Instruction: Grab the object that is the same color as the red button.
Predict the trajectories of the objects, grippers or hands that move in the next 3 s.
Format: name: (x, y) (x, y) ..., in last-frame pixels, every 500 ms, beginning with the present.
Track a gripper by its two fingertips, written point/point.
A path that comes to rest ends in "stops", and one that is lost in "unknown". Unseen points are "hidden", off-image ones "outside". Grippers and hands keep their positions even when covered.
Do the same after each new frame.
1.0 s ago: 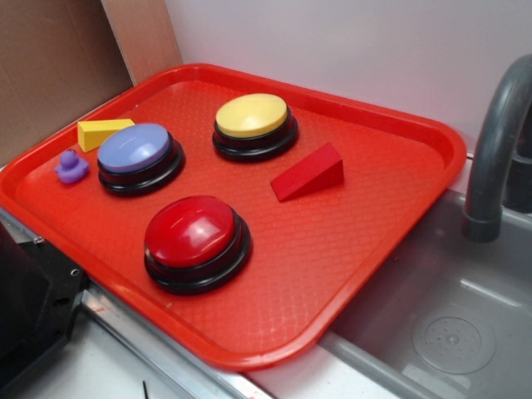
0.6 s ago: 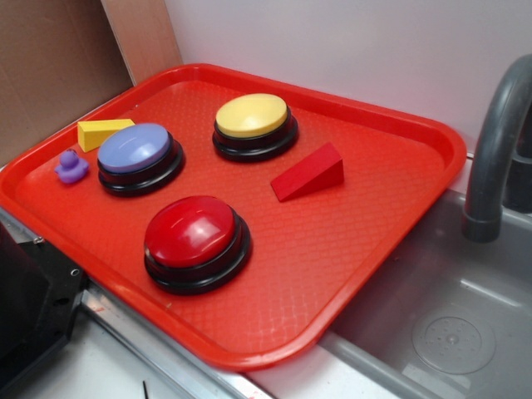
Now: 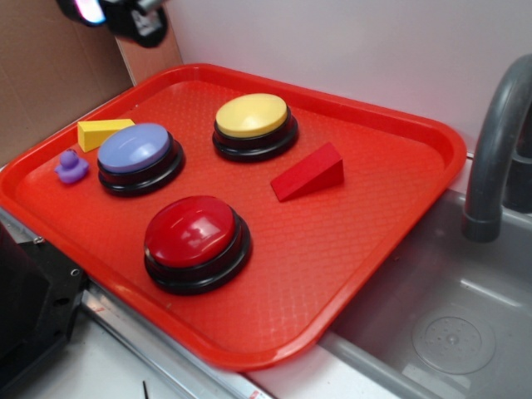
robot's right gripper: (111, 26)/(155, 37) (208, 96)/(261, 105) (210, 98)/(262, 107) (254, 121)/(302, 141) (305, 148)/(343, 175) (318, 153)/(352, 183) (331, 161)/(359, 189)

